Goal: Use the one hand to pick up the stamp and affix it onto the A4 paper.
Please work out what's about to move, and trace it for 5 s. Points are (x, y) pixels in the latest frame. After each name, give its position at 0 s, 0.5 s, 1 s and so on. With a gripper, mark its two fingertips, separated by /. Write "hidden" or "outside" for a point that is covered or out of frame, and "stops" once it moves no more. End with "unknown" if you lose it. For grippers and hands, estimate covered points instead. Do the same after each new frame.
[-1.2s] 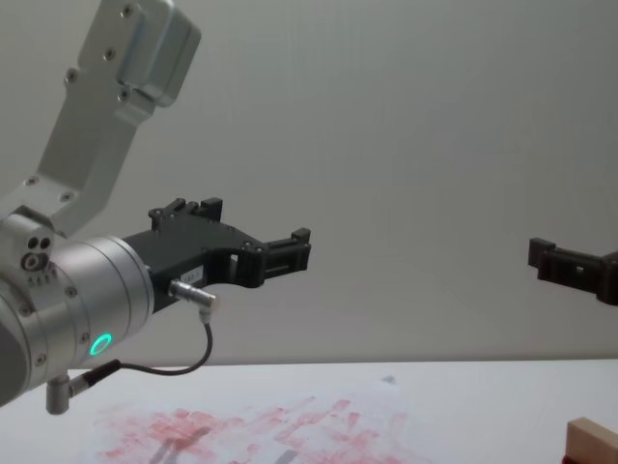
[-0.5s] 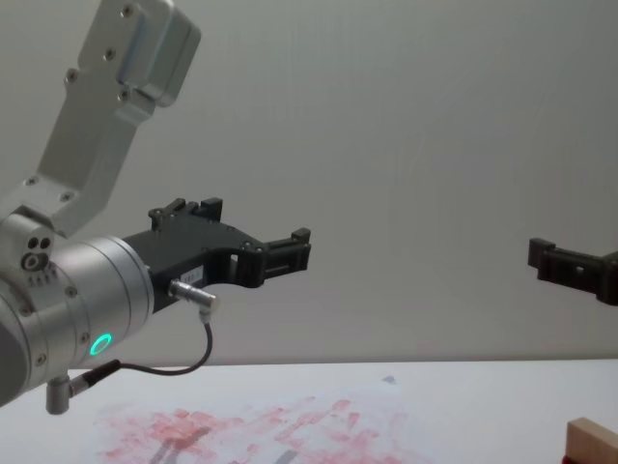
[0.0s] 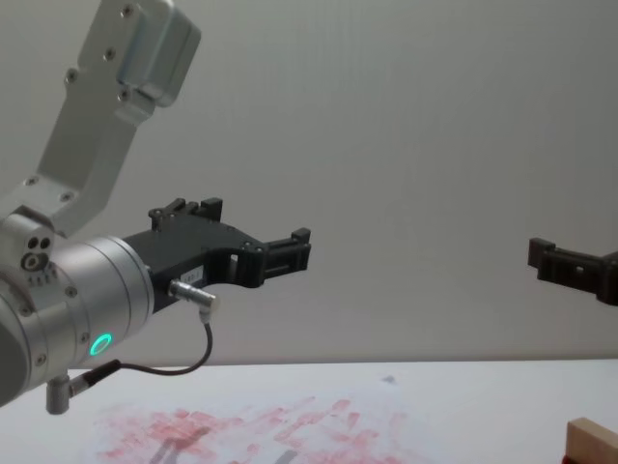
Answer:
wooden stamp: (597, 450) (597, 450) (597, 450) (597, 450) (597, 450) (597, 450) (597, 450) (591, 451) (581, 451) (551, 410) (486, 363)
robot's right gripper: (535, 242)/outside (535, 242)/outside (528, 266)/(615, 252) (559, 354)/outside (580, 410)/outside (563, 431)/outside (537, 451)/(616, 432) (541, 452)/(589, 441) (555, 450)/(573, 446) (538, 419)/(555, 413) (466, 351)/(481, 345)

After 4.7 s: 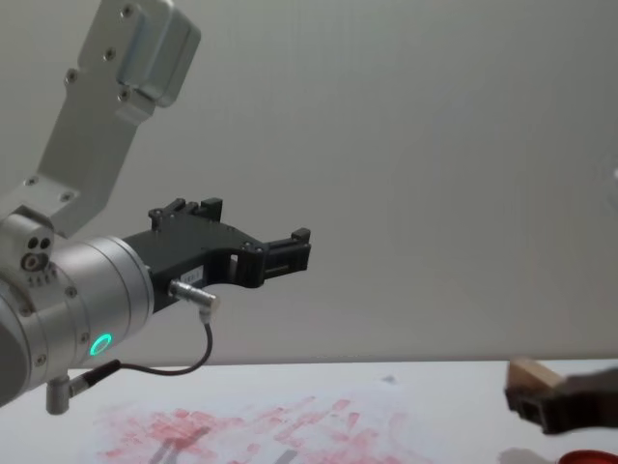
wooden stamp: (536, 389) (453, 346) (391, 373) (365, 424) (356, 436) (373, 389) (451, 388) (542, 402) (597, 419) (597, 439) (597, 450)
robot's right gripper: (513, 387)/(529, 381) (434, 343)/(449, 337) (372, 369)/(384, 364) (344, 431)/(357, 426) (338, 442)/(350, 436) (353, 388)/(365, 382) (412, 333)/(425, 328) (516, 371)/(533, 367) (588, 424)/(605, 421) (588, 428)/(605, 424) (566, 429)/(612, 420)

